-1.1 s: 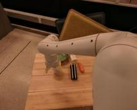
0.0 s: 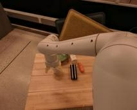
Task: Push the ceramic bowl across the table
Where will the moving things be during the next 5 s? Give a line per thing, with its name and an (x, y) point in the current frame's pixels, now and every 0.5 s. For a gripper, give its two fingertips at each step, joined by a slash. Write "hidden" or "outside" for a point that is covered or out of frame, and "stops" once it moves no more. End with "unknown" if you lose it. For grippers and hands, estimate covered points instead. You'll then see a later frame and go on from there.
robot's right gripper: (48, 73)/(61, 72) (48, 73)/(61, 72) (48, 73)/(61, 72) (50, 67)/(62, 65) (53, 59)/(65, 58) (64, 57)/(75, 57) (67, 56)/(78, 56) (66, 59)/(76, 60) (66, 60)/(76, 61) (62, 62)/(72, 61) (58, 63)/(68, 61)

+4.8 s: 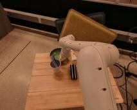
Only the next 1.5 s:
green ceramic bowl: (59, 56) (59, 55) (59, 54) (60, 53)
robot's right gripper: (60, 63)/(69, 61) (56, 63)/(66, 62) (57, 62)/(66, 61) (57, 61)/(66, 59)

